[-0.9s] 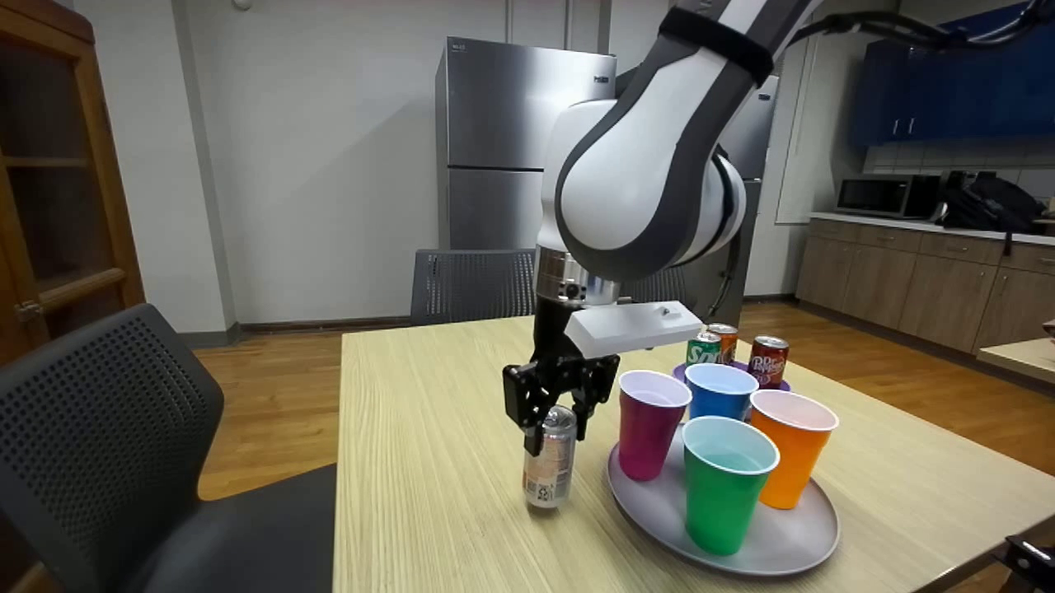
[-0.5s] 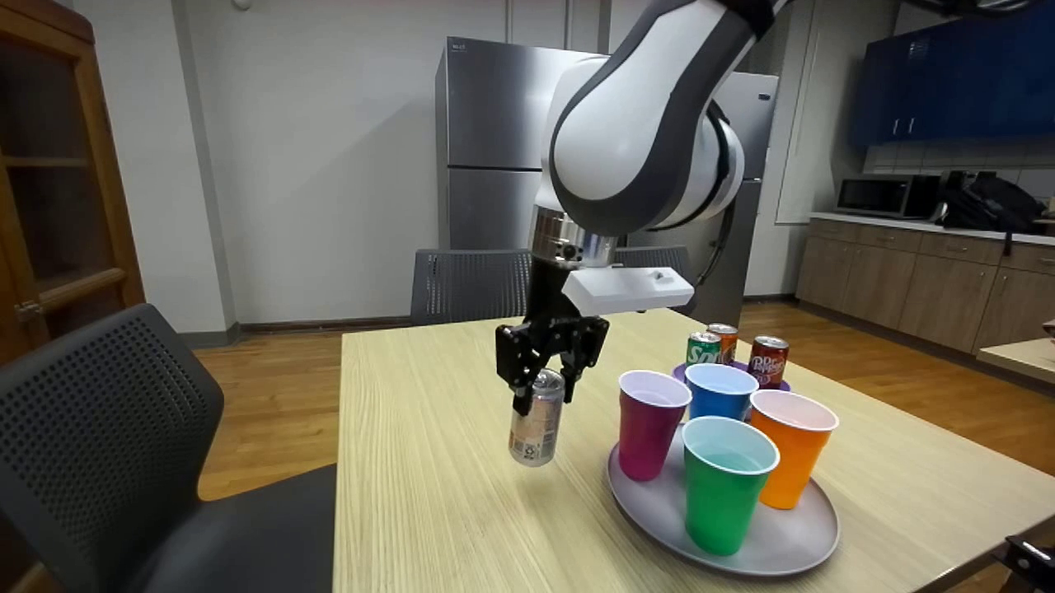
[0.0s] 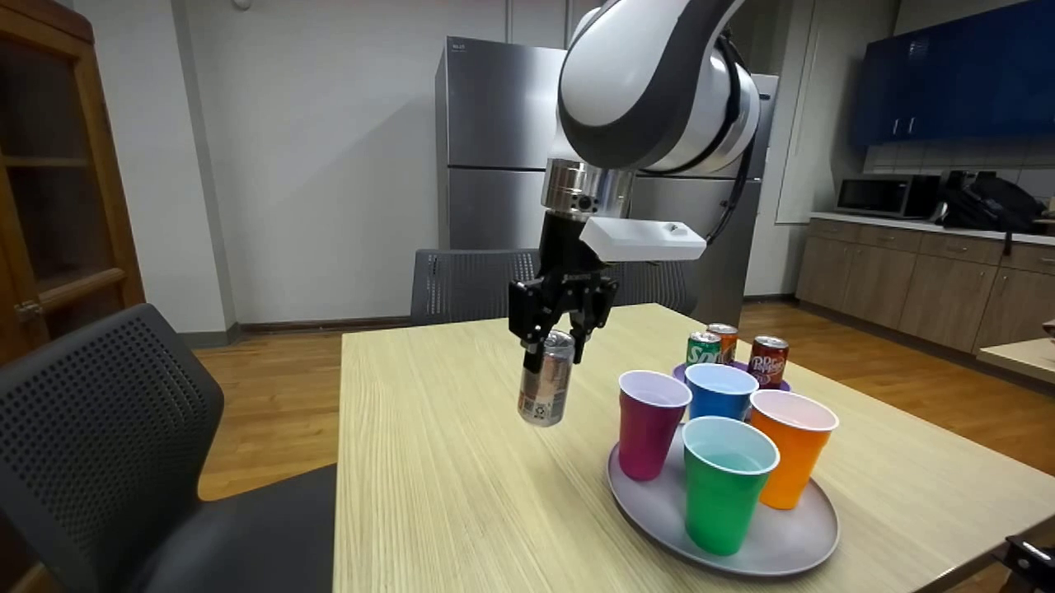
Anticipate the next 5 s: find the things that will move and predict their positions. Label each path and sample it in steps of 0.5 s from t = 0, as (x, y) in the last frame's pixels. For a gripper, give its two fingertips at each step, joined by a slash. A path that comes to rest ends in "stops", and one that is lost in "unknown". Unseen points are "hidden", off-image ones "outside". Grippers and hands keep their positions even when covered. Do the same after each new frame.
silver soda can: (546, 379) (572, 339) (613, 307) (665, 291) (723, 289) (770, 303) (817, 318) (837, 337) (823, 351) (802, 357) (780, 363)
gripper: (569, 360)/(534, 370) (594, 321)/(559, 328) (636, 289)/(602, 294) (688, 273)/(655, 276) (747, 269)/(715, 272) (812, 279)/(778, 281) (863, 300)/(828, 301) (865, 326)/(830, 328) (848, 340)/(814, 343) (825, 343)/(792, 347) (798, 350)/(767, 353)

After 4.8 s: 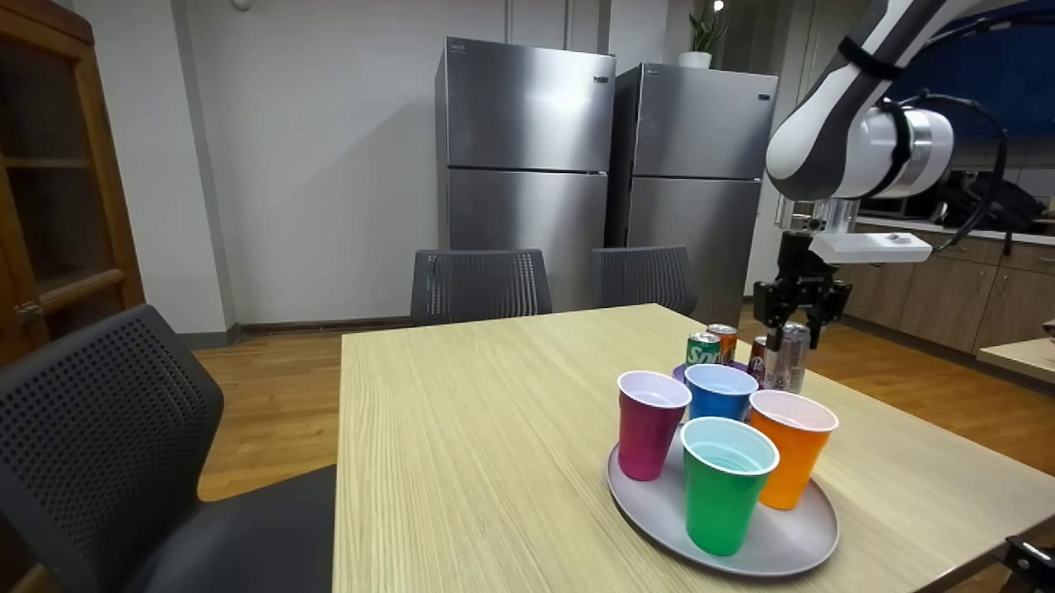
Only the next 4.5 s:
silver soda can: (786, 361) (772, 365) (757, 370) (751, 375) (747, 379) stops
gripper: (808, 347)/(776, 350) (786, 356)/(755, 358) (774, 361)/(744, 363) (767, 366)/(737, 368) (765, 368)/(735, 369) (772, 358)/(727, 361) (772, 340)/(726, 341) (776, 307)/(729, 308) (765, 266)/(719, 267) (761, 243)/(715, 244)

